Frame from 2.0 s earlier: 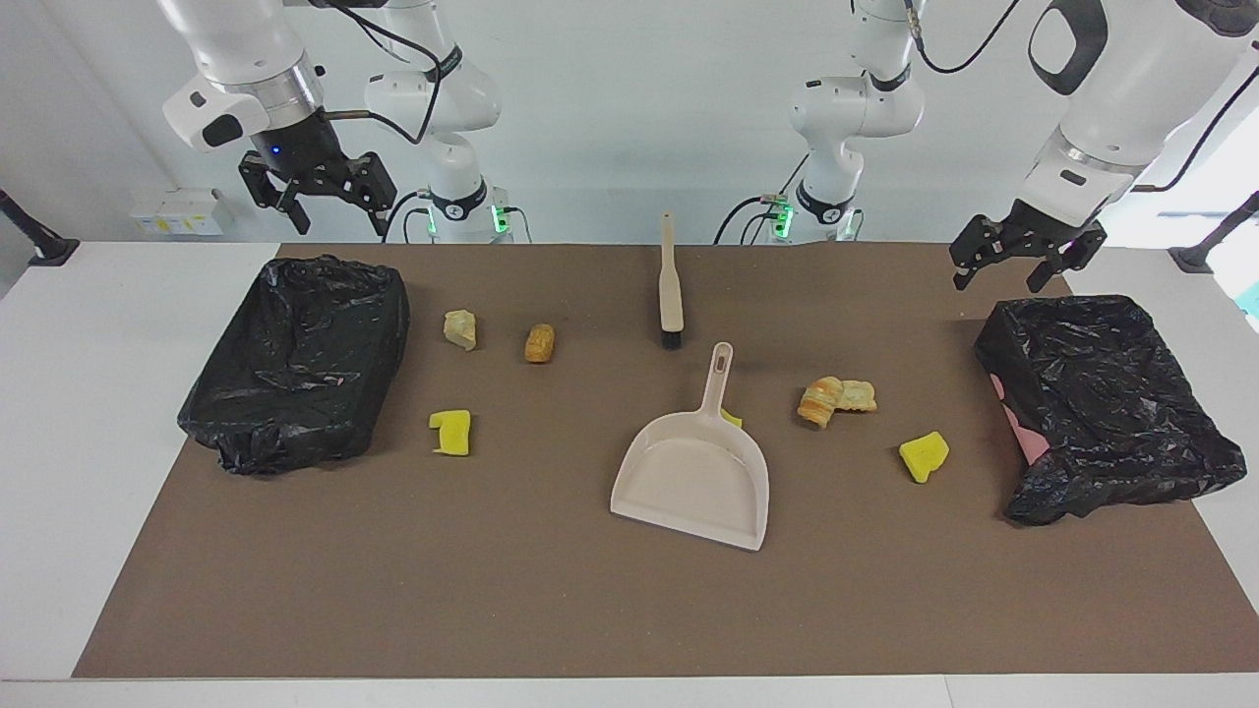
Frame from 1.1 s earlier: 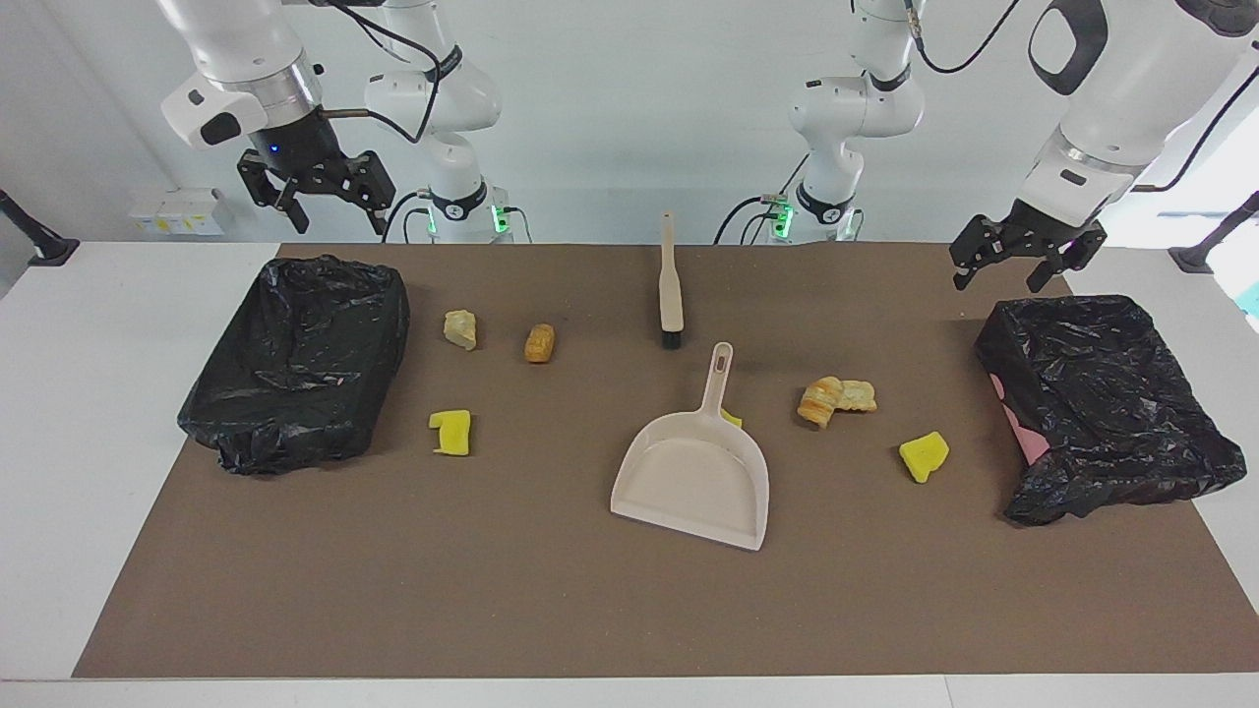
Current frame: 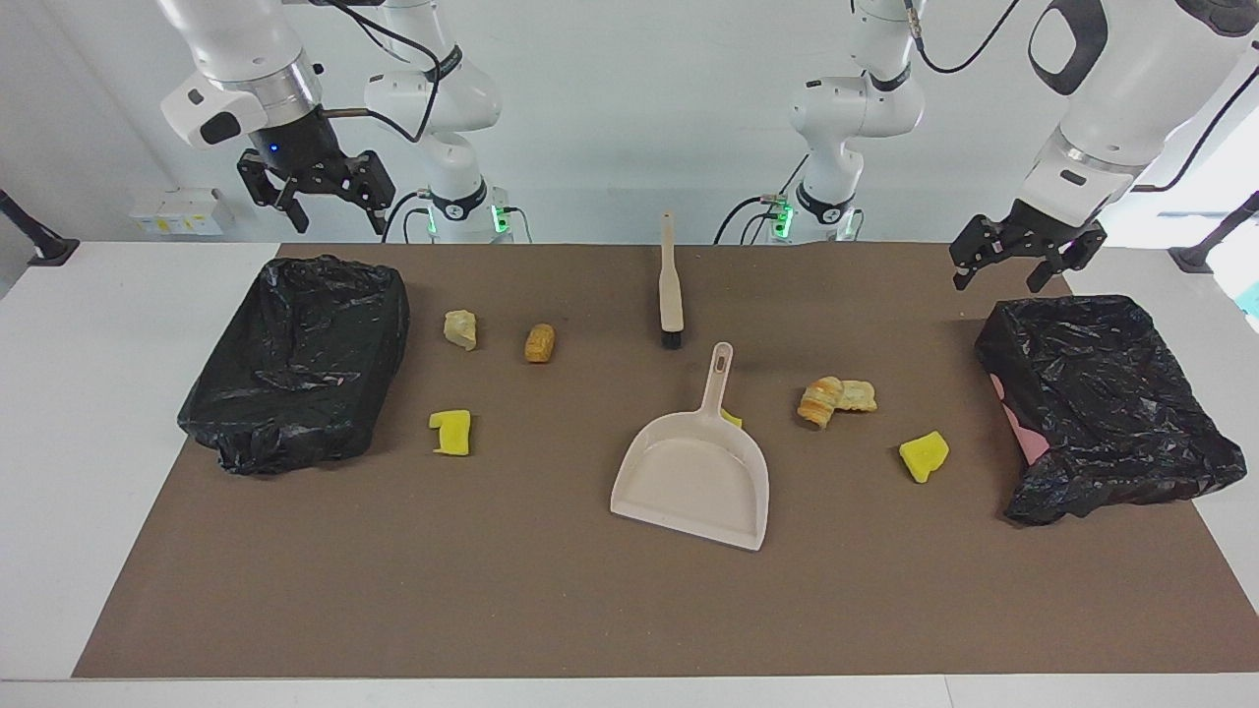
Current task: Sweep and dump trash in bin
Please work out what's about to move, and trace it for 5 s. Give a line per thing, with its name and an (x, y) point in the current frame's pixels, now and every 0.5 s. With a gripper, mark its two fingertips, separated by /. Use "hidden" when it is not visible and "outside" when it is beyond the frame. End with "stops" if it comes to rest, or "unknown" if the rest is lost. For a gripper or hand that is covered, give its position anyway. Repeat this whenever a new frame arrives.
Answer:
robot's left gripper: (964, 285)/(1033, 286) (964, 285)/(1033, 286) (964, 285)/(1033, 286) (950, 283)/(1018, 286) (849, 283)/(912, 294) (738, 279)/(794, 287) (674, 278)/(722, 284) (649, 261)/(694, 266) (654, 254)/(678, 256) (665, 258)/(678, 258) (696, 262)/(709, 261)
robot's right gripper: (308, 228)/(379, 230) (308, 228)/(380, 230) (308, 228)/(380, 230) (307, 228)/(379, 230) (296, 232)/(367, 234) (365, 293)/(433, 296) (507, 356)/(570, 363) (607, 381)/(667, 390) (658, 407)/(714, 416) (694, 390)/(748, 398) (694, 390)/(746, 398)

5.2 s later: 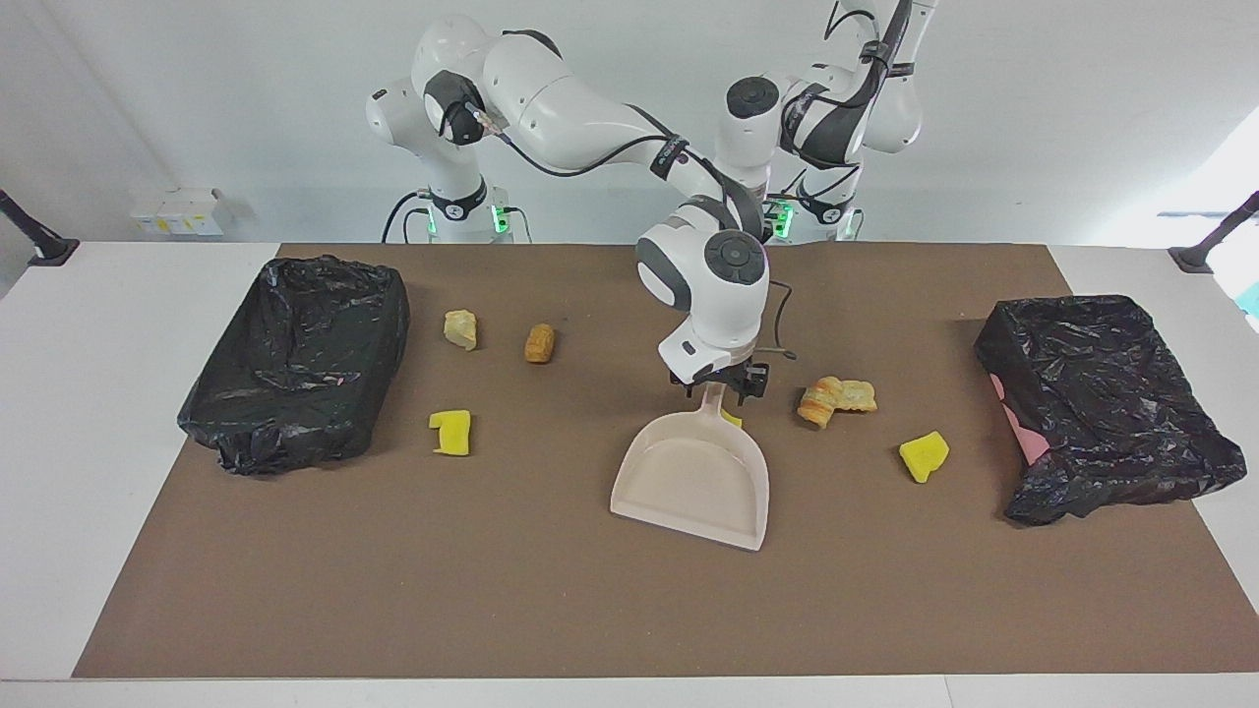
beige dustpan: (692, 466) (692, 467) (696, 467) (678, 481) (655, 481) (617, 443) (620, 428) stops
beige hand brush: hidden (786, 318) (867, 351) (962, 401) (990, 416) (940, 406) (897, 391) (860, 386) (769, 393) (697, 395) (706, 406)
small yellow-green sponge piece: (722, 419) (722, 419) (722, 419) (722, 419) (722, 419) (722, 419) (722, 419) (722, 419) (686, 423) (635, 443) (618, 450)
larger yellow-green sponge piece: (923, 456) (923, 456) (923, 456) (923, 456) (923, 456) (904, 449) (881, 439) (844, 435) (747, 439) (669, 446) (678, 462)
larger golden bread piece: (818, 401) (818, 401) (818, 401) (818, 401) (818, 401) (818, 401) (818, 401) (795, 404) (713, 396) (631, 403) (610, 407)
smaller golden bread piece: (856, 395) (856, 395) (856, 395) (856, 395) (856, 395) (856, 395) (856, 395) (829, 395) (735, 400) (660, 400) (649, 395)
robot's left gripper: (719, 267)/(732, 266) (783, 283)/(797, 282) (858, 300)/(872, 300) (931, 349)/(946, 349) (971, 381)/(986, 381) (929, 366)/(944, 369) (873, 348)/(887, 346) (815, 349)/(828, 347) (739, 357)/(752, 357) (673, 349)/(686, 351) (693, 367)/(706, 368)
robot's right gripper: (691, 394)/(738, 402) (701, 398)/(719, 402) (678, 391)/(697, 390) (634, 411)/(651, 404) (563, 419)/(576, 405) (534, 429)/(538, 412) (553, 429)/(554, 413) stops

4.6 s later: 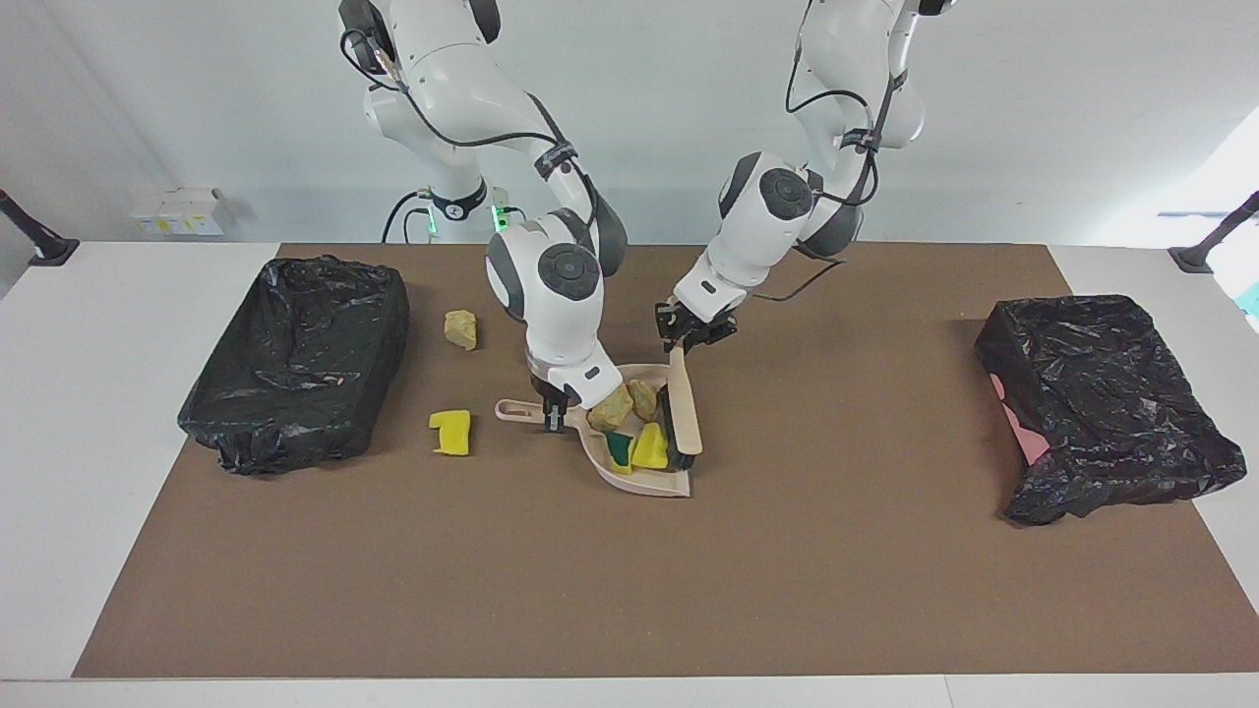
beige dustpan: (624, 427) (622, 427) (620, 429) (619, 429) (616, 430) (613, 432) (597, 433) (540, 415) (456, 350) (347, 299) (259, 289)
beige hand brush: (681, 395) (716, 411) (743, 419) (680, 383) (684, 357) (691, 333) (706, 320) (704, 311) stops
small yellow-green sponge piece: (620, 450) (618, 450) (616, 452) (615, 453) (612, 455) (609, 457) (593, 456) (532, 435) (448, 372) (343, 320) (257, 310)
larger yellow-green sponge piece: (651, 448) (688, 468) (723, 478) (676, 459) (664, 452) (654, 447) (639, 449) (583, 431) (499, 367) (392, 310) (307, 299)
larger golden bread piece: (610, 407) (610, 407) (608, 409) (607, 409) (604, 410) (601, 411) (586, 410) (533, 384) (450, 323) (344, 274) (257, 266)
smaller golden bread piece: (643, 399) (651, 393) (647, 397) (645, 397) (642, 398) (639, 399) (629, 395) (581, 376) (505, 315) (400, 264) (312, 256)
robot's left gripper: (668, 351)/(681, 353) (709, 372)/(722, 372) (716, 371)/(730, 371) (652, 322)/(666, 324) (673, 289)/(686, 291) (682, 287)/(696, 289) (694, 276)/(707, 276) (684, 275)/(696, 274) (683, 289)/(709, 288) (733, 331)/(781, 330) (807, 386)/(860, 386)
robot's right gripper: (552, 430)/(553, 414) (549, 432)/(550, 415) (548, 432)/(550, 415) (548, 432)/(549, 415) (547, 432)/(549, 416) (542, 434)/(544, 417) (526, 438)/(528, 422) (460, 398)/(467, 381) (373, 327)/(381, 310) (273, 286)/(281, 270) (168, 277)/(174, 262)

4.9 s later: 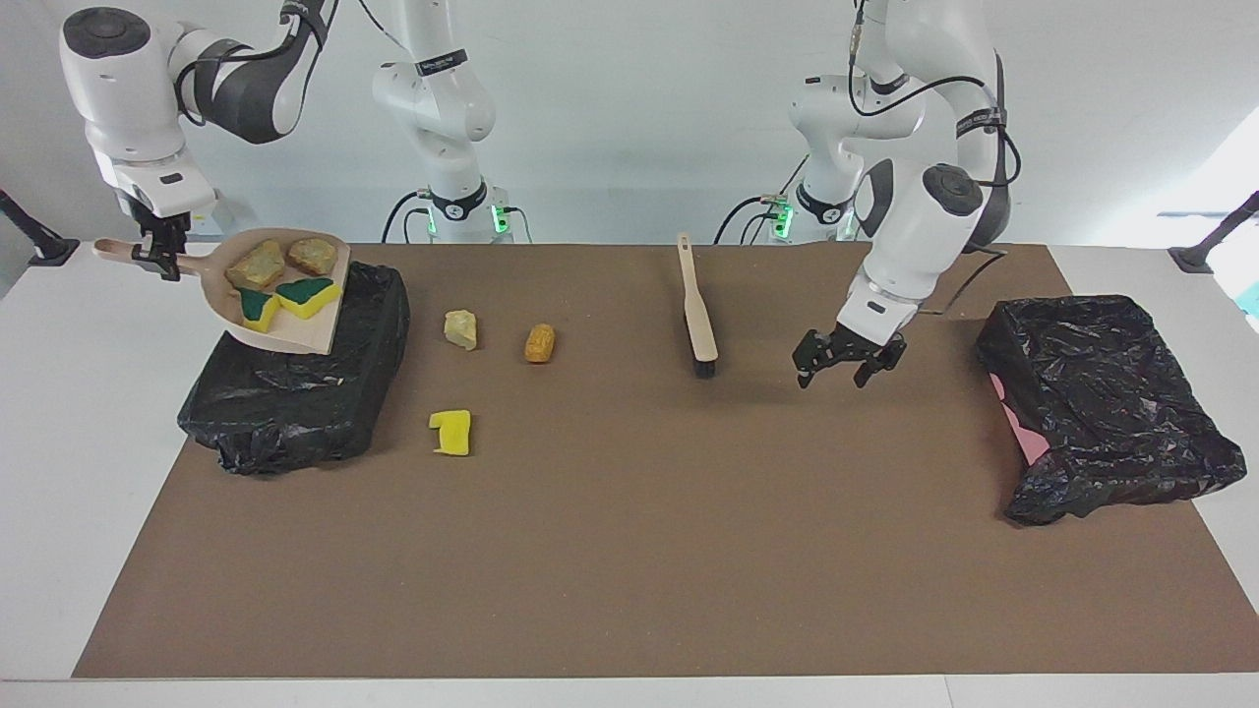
beige dustpan: (262, 287) (244, 298) (241, 307) (247, 300) (248, 276) (277, 273) (288, 276) (276, 270) (325, 336) (421, 412) (501, 473)
small yellow-green sponge piece: (258, 309) (249, 320) (259, 334) (273, 338) (271, 321) (324, 322) (362, 334) (362, 334) hidden (362, 334) (362, 334)
larger yellow-green sponge piece: (307, 297) (307, 313) (322, 334) (343, 357) (340, 366) (339, 368) (338, 370) (338, 370) hidden (338, 370) (338, 370)
larger golden bread piece: (256, 264) (262, 281) (293, 305) (333, 328) (330, 330) (330, 330) (330, 330) (330, 330) hidden (330, 330) (330, 330)
smaller golden bread piece: (313, 254) (310, 271) (325, 284) (353, 290) stops
robot's left gripper: (798, 382)/(849, 381) (853, 388)/(911, 390) (908, 340)/(969, 344) (919, 306)/(981, 310) (933, 286)/(999, 289) (936, 277)/(1003, 280) (942, 275)/(1009, 278) stops
robot's right gripper: (178, 278)/(184, 263) (143, 280)/(145, 264) (155, 283)/(161, 267) (164, 259)/(172, 243) (175, 213)/(187, 201) (232, 218)/(239, 206) (231, 224)/(237, 210) (179, 214)/(190, 201) (230, 285)/(244, 271) (339, 335)/(359, 326) (455, 392)/(477, 386)

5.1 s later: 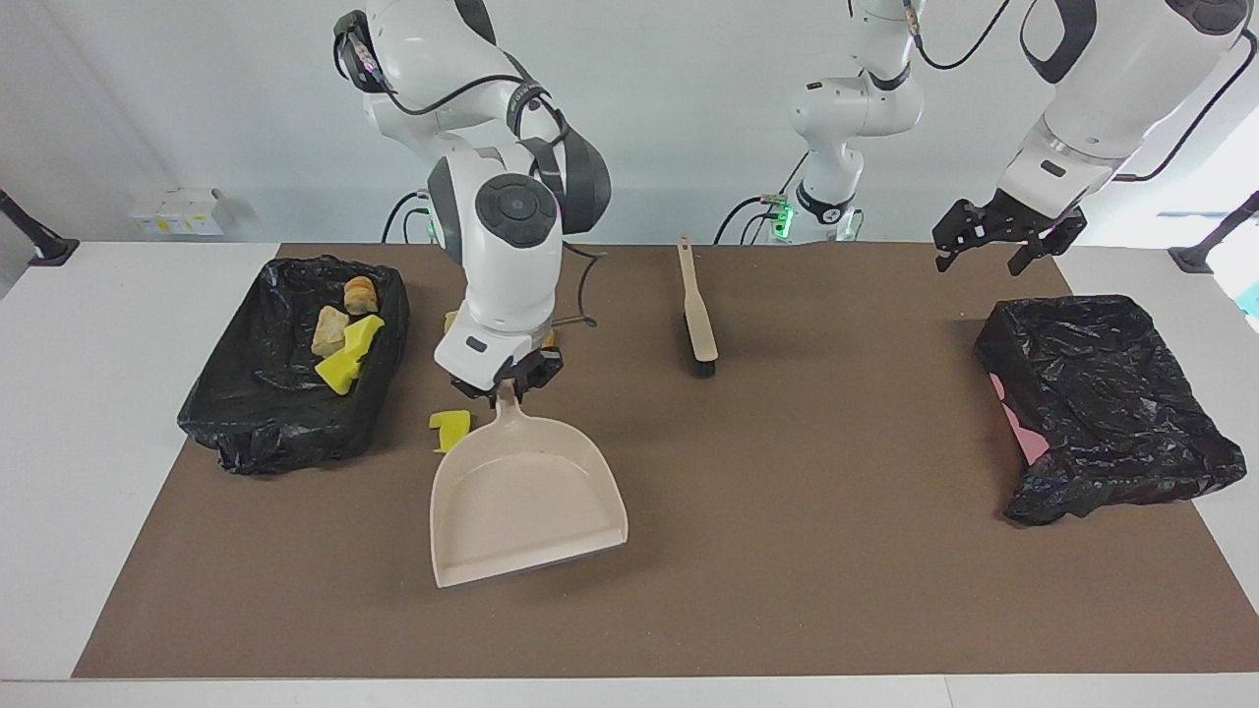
beige dustpan: (521, 490) (634, 503) (696, 511) (711, 508) (716, 509) stops
robot's left gripper: (946, 267)/(1013, 269) (946, 267)/(1013, 269) (946, 267)/(1013, 269) (946, 267)/(1013, 269) (944, 266)/(1011, 269) (935, 282)/(1003, 287) (870, 361)/(935, 370) (766, 396)/(826, 406) (713, 415)/(771, 419) (675, 426)/(730, 426) (679, 429)/(730, 429)
robot's right gripper: (488, 401)/(510, 397) (607, 420)/(627, 419) (678, 434)/(698, 433) (693, 434)/(712, 432) (697, 436)/(718, 435) (667, 421)/(723, 417) (639, 328)/(698, 323) (647, 260)/(699, 255) (651, 265)/(700, 258) (659, 267)/(704, 260) (664, 269)/(708, 262)

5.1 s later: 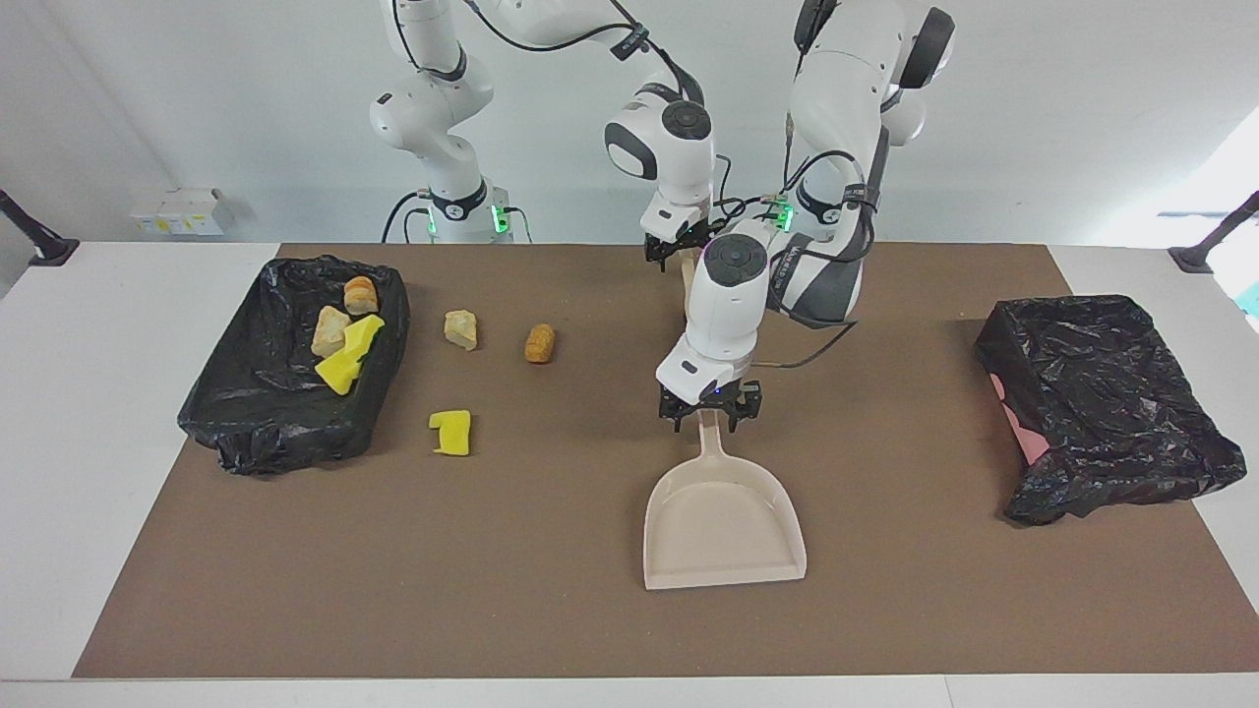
beige dustpan: (722, 511) (722, 511) (772, 536) (811, 528) (830, 521) (807, 460) (755, 400) (699, 365) (680, 357) (671, 354) (665, 358)
beige hand brush: (696, 311) (696, 311) (695, 309) (650, 284) (621, 271) (514, 280) (459, 289) (482, 297) (531, 307) (587, 321) (627, 321)
pale bread chunk: (460, 328) (460, 328) (460, 328) (460, 328) (460, 328) (460, 328) (464, 328) (491, 330) (545, 339) (606, 354) (651, 364)
small brown bread roll: (539, 344) (539, 344) (539, 344) (539, 344) (539, 344) (539, 344) (539, 344) (542, 344) (574, 353) (638, 372) (677, 374)
robot's left gripper: (680, 429)/(730, 429) (706, 438)/(725, 438) (761, 450)/(782, 451) (825, 430)/(847, 435) (875, 410)/(894, 422) (875, 391)/(885, 407) (811, 356)/(815, 372) (764, 345)/(766, 359) (743, 336)/(744, 350) (736, 340)/(736, 354) (730, 345)/(731, 358)
robot's right gripper: (665, 269)/(708, 263) (675, 271)/(699, 268) (680, 265)/(693, 264) (635, 226)/(649, 227) (558, 223)/(570, 229) (491, 236)/(502, 244) (474, 237)/(485, 244) (502, 245)/(514, 249) (539, 255)/(551, 257) (596, 267)/(609, 268) (634, 260)/(647, 260)

